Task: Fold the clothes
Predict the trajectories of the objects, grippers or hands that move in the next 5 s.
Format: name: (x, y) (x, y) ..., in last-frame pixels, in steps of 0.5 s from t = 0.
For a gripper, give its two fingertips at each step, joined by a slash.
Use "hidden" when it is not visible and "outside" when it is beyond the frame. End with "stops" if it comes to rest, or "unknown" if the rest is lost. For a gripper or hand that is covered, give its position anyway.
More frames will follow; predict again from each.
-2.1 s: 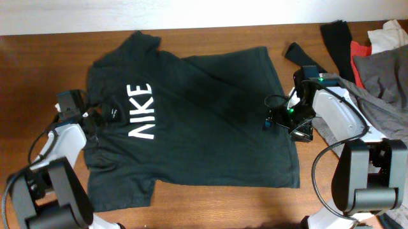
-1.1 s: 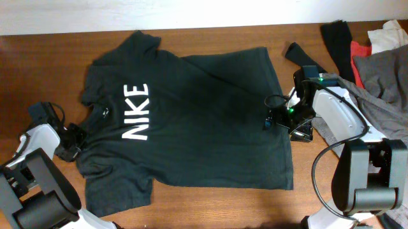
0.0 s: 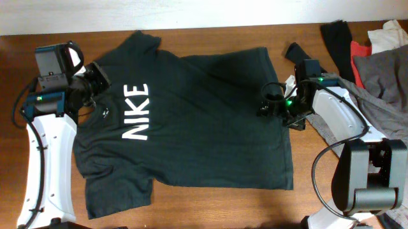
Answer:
robot's left gripper: (96, 79)/(103, 75) (88, 92)/(115, 74) stops
robot's right gripper: (258, 113)/(282, 123) (260, 112)/(278, 119) (290, 37)/(291, 37) (270, 32)/(271, 32) (254, 55)/(254, 55) (252, 57)/(252, 57) (258, 57)/(258, 57) (270, 50)/(271, 50) (266, 39)/(277, 40) (304, 49)/(304, 49) (302, 61)/(302, 61)

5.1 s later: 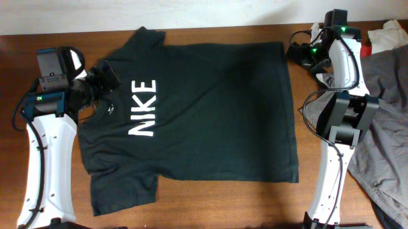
small black garment: (327, 55) (328, 54) (336, 55) (342, 56) stops
robot's right gripper: (301, 62)/(301, 62) (300, 65)/(300, 65) (337, 72)/(338, 72) (355, 67)/(360, 68) (319, 7)/(354, 10) (284, 10)/(318, 9) (283, 10)/(317, 9) (283, 10)/(317, 9) (283, 10)/(317, 9) (277, 31)/(305, 34) (274, 25)/(300, 31)

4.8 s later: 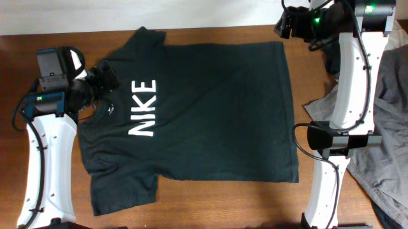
robot's right gripper: (274, 29)/(300, 35) (288, 28)/(321, 33) (295, 110)/(332, 115) (286, 146)/(319, 155) (278, 152)/(308, 163) (284, 155)/(309, 166) (286, 159)/(306, 169) (285, 166)/(302, 175) (285, 167)/(299, 176) (286, 166)/(300, 176) (284, 170)/(302, 183)

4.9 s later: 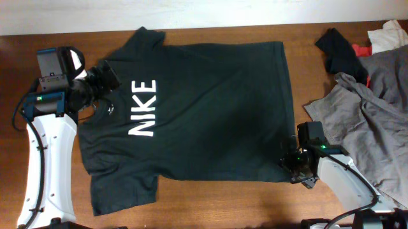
robot's left gripper: (87, 92)/(114, 74) (87, 92)/(114, 74) (87, 92)/(114, 74) (87, 92)/(114, 74) (87, 92)/(114, 74) (87, 92)/(114, 74) (86, 87)/(113, 69) (98, 102)/(107, 96) (73, 159)/(86, 148) (95, 189)/(115, 171) (97, 192)/(113, 172)
robot's right gripper: (283, 165)/(301, 179) (286, 170)/(304, 183) (283, 171)/(300, 185) (279, 168)/(303, 188) (285, 173)/(297, 183) (289, 178)/(291, 179) stops

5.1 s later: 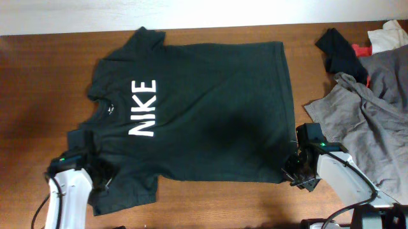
dark Nike T-shirt: (186, 116) (186, 116) (186, 116) (186, 116) (186, 116) (186, 116) (186, 114) (185, 109) (186, 100) (188, 91) (188, 88)
robot's left gripper: (93, 197)/(107, 176) (88, 210)/(96, 191) (94, 215)/(102, 198) (94, 213)/(101, 197) (98, 205)/(100, 200) (107, 195)/(107, 195) (105, 179)/(105, 179) (94, 157)/(94, 157) (89, 117)/(89, 117) (97, 96)/(97, 96) (102, 89)/(102, 89)
robot's right gripper: (289, 177)/(293, 181) (289, 177)/(293, 181) (289, 177)/(293, 181) (289, 177)/(293, 181) (289, 177)/(293, 181) (292, 181)/(292, 182) (297, 164)/(297, 165) (298, 147)/(298, 147) (297, 132)/(297, 132) (295, 117)/(295, 118) (287, 103)/(287, 103)

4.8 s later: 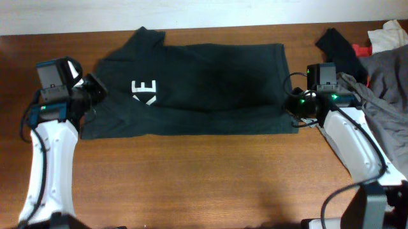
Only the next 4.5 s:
robot's left gripper: (98, 87)/(98, 87) (107, 92)/(107, 92) (108, 87)/(108, 87) (108, 85)/(108, 85) (87, 68)/(109, 55) (109, 104)/(109, 104) (119, 129)/(119, 129) (115, 134)/(115, 134) stops
robot's right gripper: (290, 107)/(290, 107) (283, 103)/(283, 103) (283, 95)/(284, 96) (281, 90)/(288, 96) (283, 80)/(300, 87) (292, 116)/(292, 116) (285, 121)/(285, 121) (286, 132)/(286, 132) (285, 121)/(285, 121) (283, 120)/(283, 120)

